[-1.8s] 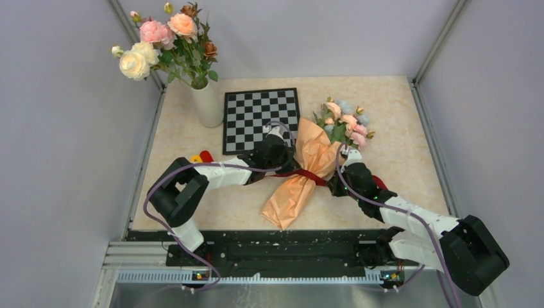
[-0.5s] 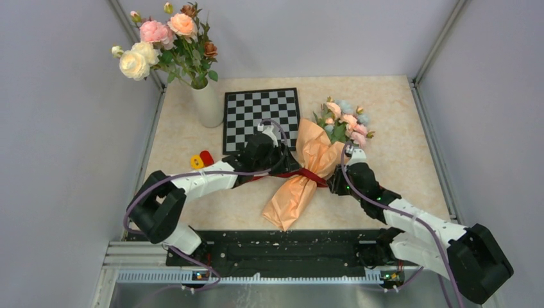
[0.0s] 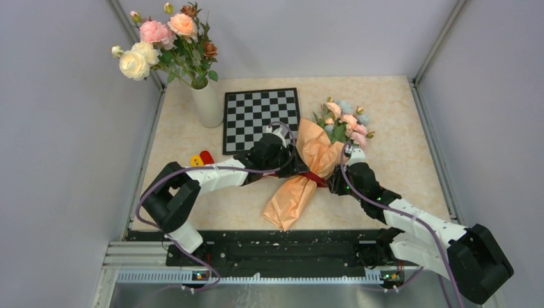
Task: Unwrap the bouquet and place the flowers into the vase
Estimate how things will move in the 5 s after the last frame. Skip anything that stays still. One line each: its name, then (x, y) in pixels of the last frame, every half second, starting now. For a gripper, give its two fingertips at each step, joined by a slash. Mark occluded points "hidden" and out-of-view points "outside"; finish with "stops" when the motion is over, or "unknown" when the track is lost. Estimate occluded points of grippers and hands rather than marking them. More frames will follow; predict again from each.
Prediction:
robot's left gripper: (299, 172)/(309, 169) (301, 171)/(310, 168) (305, 168)/(306, 168) (303, 163)/(303, 163) (297, 164)/(297, 164) (293, 169)/(293, 169) (291, 171)/(291, 171) (292, 171)/(292, 171) (290, 170)/(290, 170) (280, 163)/(280, 163) (270, 162)/(270, 162)
robot's right gripper: (327, 180)/(333, 180) (327, 180)/(331, 179) (327, 180)/(330, 179) (326, 179)/(328, 179) (323, 179)/(327, 178) (319, 177)/(324, 176) (315, 172)/(320, 171) (309, 176)/(315, 174) (313, 175)/(314, 174) (322, 167)/(323, 167) (334, 169)/(334, 169)

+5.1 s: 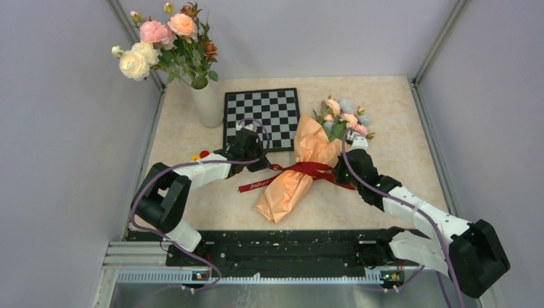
robot's left gripper: (270, 165)/(270, 164) (266, 164)/(280, 162) (284, 166)/(299, 176) (292, 171)/(302, 183) (296, 171)/(301, 176) (300, 171)/(304, 175) (305, 171)/(305, 171) (297, 161)/(297, 161) (265, 160)/(265, 160) (257, 163)/(257, 163) (255, 166)/(255, 166)
robot's right gripper: (333, 170)/(334, 170) (330, 174)/(330, 174) (330, 174)/(330, 174) (330, 174)/(330, 174) (330, 174)/(330, 174) (331, 173)/(331, 173) (333, 173)/(333, 173) (341, 170)/(341, 170) (343, 178)/(343, 178) (339, 171)/(352, 175) (311, 157)/(325, 153)

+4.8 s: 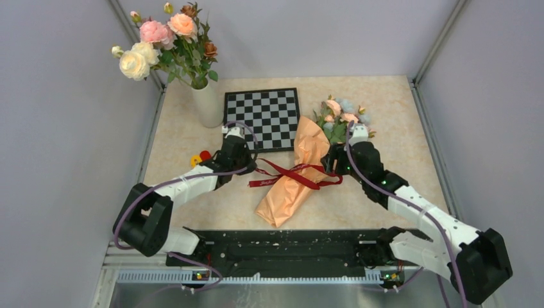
robot's left gripper: (255, 165)/(255, 165) (255, 167)/(255, 167) (254, 167)/(254, 167) (254, 167)/(254, 167) (254, 167)/(254, 167) (254, 167)/(254, 167) (248, 168)/(248, 168) (240, 168)/(240, 168) (235, 173)/(235, 173) (228, 169)/(239, 164) (227, 172)/(241, 166)
robot's right gripper: (322, 159)/(337, 158) (296, 164)/(308, 157) (297, 166)/(306, 160) (299, 166)/(303, 163) (299, 166)/(303, 163) (299, 169)/(304, 166) (311, 163)/(311, 162) (345, 165)/(345, 165) (351, 172)/(360, 175) (331, 156)/(349, 154) (304, 166)/(318, 157)

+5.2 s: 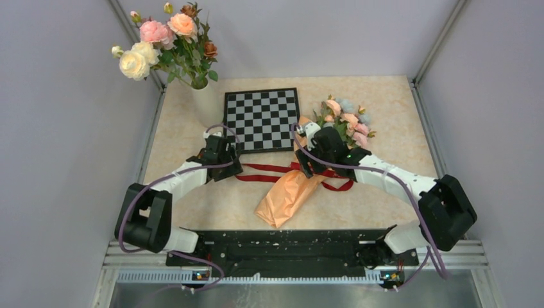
red ribbon: (298, 174) (298, 173) (298, 173) (301, 174) (307, 174) (309, 175) (311, 175) (313, 175) stops
peach wrapping paper: (303, 172) (303, 172) (304, 172) (305, 172) (305, 172) (305, 172) (305, 172) (305, 172) (306, 171) (310, 166) (311, 162)
robot's left gripper: (227, 175)/(241, 170) (232, 174)/(241, 171) (239, 168)/(239, 168) (239, 161)/(239, 161) (242, 159)/(242, 159) (239, 162)/(244, 160) (233, 157)/(253, 152) (256, 183)/(272, 183) (270, 192)/(276, 192) (279, 185)/(279, 185) (281, 171)/(284, 171)
robot's right gripper: (302, 169)/(315, 159) (304, 171)/(313, 164) (314, 160)/(315, 160) (367, 139)/(368, 139) (411, 158)/(411, 158) (410, 162)/(425, 179) (378, 146)/(395, 161) (330, 170)/(344, 178) (329, 168)/(338, 174) (335, 167)/(338, 169) (338, 156)/(343, 160)

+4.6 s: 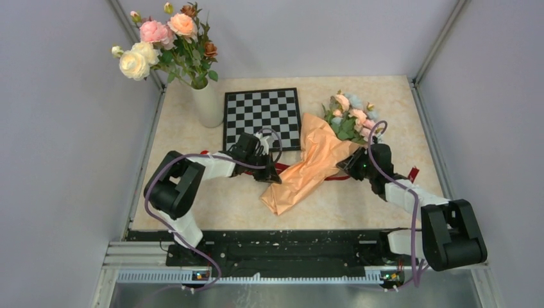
peach wrapping paper: (311, 164) (312, 161) (312, 159) (312, 159) (312, 159) (312, 159) (312, 159) (311, 161) (311, 162) (316, 166) (320, 170)
robot's left gripper: (281, 181)/(281, 181) (276, 171)/(285, 170) (269, 171)/(280, 171) (272, 176)/(278, 176) (273, 177)/(278, 176) (276, 177)/(276, 177) (281, 177)/(281, 177) (297, 189)/(297, 189) (304, 201)/(304, 201) (311, 210)/(314, 215) (298, 184)/(312, 201)
robot's right gripper: (337, 164)/(340, 166) (338, 154)/(346, 159) (348, 152)/(359, 158) (347, 144)/(358, 149) (346, 146)/(357, 151) (346, 146)/(357, 151) (344, 146)/(355, 151) (337, 147)/(350, 154) (330, 153)/(343, 159) (333, 132)/(346, 136) (315, 144)/(327, 148)

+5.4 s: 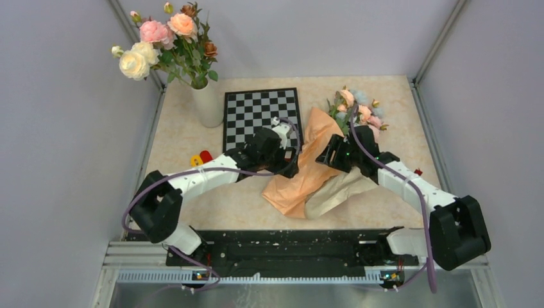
robot's left gripper: (278, 163)/(298, 171) (287, 161)/(302, 166) (289, 165)/(295, 167) (290, 165)/(291, 166) (282, 159)/(296, 165) (308, 164)/(324, 178) (314, 177)/(324, 188) (316, 182)/(323, 191) (318, 182)/(318, 182) (317, 163)/(317, 163) (322, 177)/(328, 183)
robot's right gripper: (316, 160)/(327, 164) (319, 175)/(330, 180) (325, 182)/(337, 187) (342, 185)/(360, 196) (354, 184)/(372, 198) (359, 168)/(379, 182) (364, 167)/(384, 181) (365, 166)/(385, 180) (365, 166)/(386, 180) (362, 164)/(383, 176) (366, 161)/(386, 173)

